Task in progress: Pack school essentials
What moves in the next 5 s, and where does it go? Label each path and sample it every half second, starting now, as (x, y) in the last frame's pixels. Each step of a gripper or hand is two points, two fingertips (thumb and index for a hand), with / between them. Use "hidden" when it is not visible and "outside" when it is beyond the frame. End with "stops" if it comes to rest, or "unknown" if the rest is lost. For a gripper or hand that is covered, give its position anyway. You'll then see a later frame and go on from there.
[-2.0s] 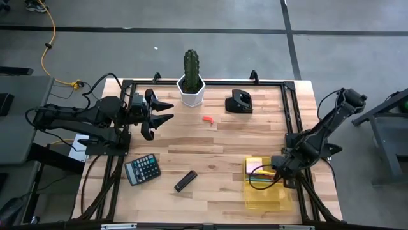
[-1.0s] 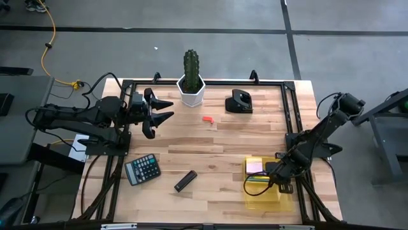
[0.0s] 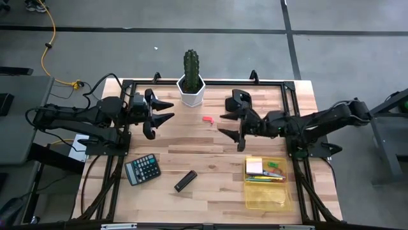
robot's left gripper: (174, 105)/(174, 114) (174, 108)/(174, 116) (190, 113)/(192, 121) (205, 114)/(208, 121) (208, 115)/(210, 121) (208, 120)/(209, 126) (205, 125)/(206, 130) (192, 102)/(194, 109) (164, 96)/(164, 104) stops
robot's right gripper: (218, 130)/(219, 118) (218, 128)/(220, 116) (218, 128)/(220, 116) (218, 125)/(220, 113) (218, 124)/(221, 112) (218, 124)/(221, 112) (218, 124)/(221, 112) (218, 119)/(222, 108) (209, 119)/(213, 111) (209, 124)/(213, 117) (204, 124)/(207, 117)

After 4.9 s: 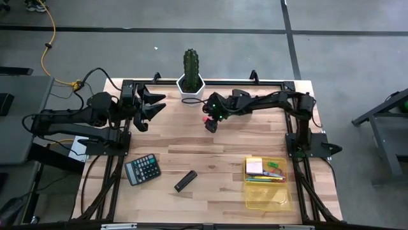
red rectangular eraser: (207, 119) (207, 119) hidden hidden hidden (208, 120) (209, 123) (218, 125) (225, 116) (226, 119) (249, 149)
robot's left gripper: (166, 96)/(166, 104) (166, 96)/(166, 104) (166, 96)/(166, 104) (166, 97)/(166, 105) (166, 97)/(166, 105) (166, 97)/(166, 105) (166, 97)/(166, 105) (167, 98)/(166, 106) (170, 103)/(169, 111) stops
robot's right gripper: (205, 123)/(208, 116) (205, 124)/(208, 116) (207, 124)/(207, 119) (207, 124)/(207, 121) (208, 127)/(210, 120) (210, 127)/(211, 124) (209, 126)/(210, 124) (220, 128)/(221, 126) (226, 118)/(226, 116) (226, 117)/(225, 114) (249, 173)/(248, 171)

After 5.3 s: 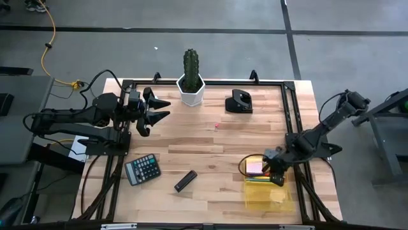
robot's right gripper: (269, 176)/(270, 173) (272, 169)/(273, 166) (270, 172)/(273, 164) (235, 146)/(237, 138) (222, 128)/(223, 117) (222, 127)/(224, 117) (218, 122)/(224, 114) (209, 126)/(218, 122) (211, 128)/(220, 126) (215, 125)/(220, 124) (217, 125)/(219, 125)

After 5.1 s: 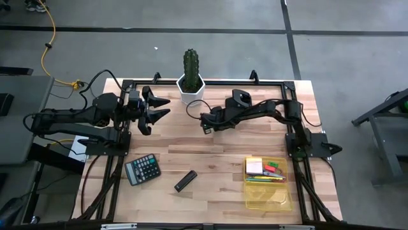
small pink cap eraser: hidden hidden hidden (218, 128) (219, 130) (219, 131) hidden hidden hidden (265, 167) (265, 167)
robot's left gripper: (170, 101)/(170, 110) (170, 102)/(170, 110) (171, 103)/(171, 111) (185, 116)/(184, 123) (192, 116)/(192, 124) (192, 115)/(192, 123) (192, 115)/(192, 123) (192, 115)/(192, 123) (192, 116)/(192, 124) (192, 116)/(192, 124) (190, 111)/(188, 119)
robot's right gripper: (218, 126)/(219, 125) (231, 130)/(232, 129) (226, 138)/(227, 137) (217, 128)/(217, 127) (216, 125)/(216, 124) (222, 142)/(222, 141) (268, 174)/(269, 173) (265, 166)/(265, 165) (264, 168)/(266, 163) (254, 152)/(257, 146) (230, 123)/(231, 115)

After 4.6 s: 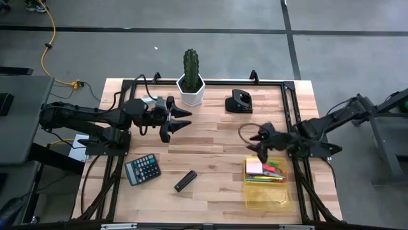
robot's left gripper: (192, 115)/(192, 123) (187, 110)/(186, 118) (183, 106)/(182, 114) (184, 115)/(184, 118) (171, 111)/(171, 111) (169, 117)/(169, 117) (165, 128)/(165, 128) (160, 131)/(160, 131) stops
robot's right gripper: (248, 148)/(251, 141) (230, 122)/(231, 114) (231, 120)/(231, 119) (231, 119)/(231, 119) (231, 119)/(231, 119) (231, 120)/(231, 120) (231, 121)/(231, 121) (231, 121)/(231, 121) (233, 124)/(233, 124) (261, 122)/(261, 122) (267, 130)/(267, 130)

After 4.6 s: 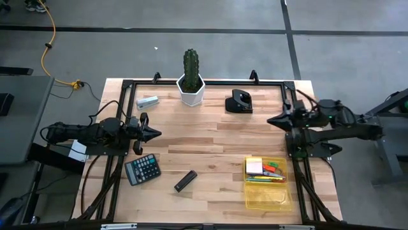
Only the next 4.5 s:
human hand: outside outside outside outside outside outside (0, 202)/(7, 195) (0, 204)/(8, 197) (0, 207)/(9, 201) (0, 208)/(10, 203)
robot's right gripper: (265, 122)/(265, 122) (266, 130)/(266, 130) (257, 134)/(257, 134) stops

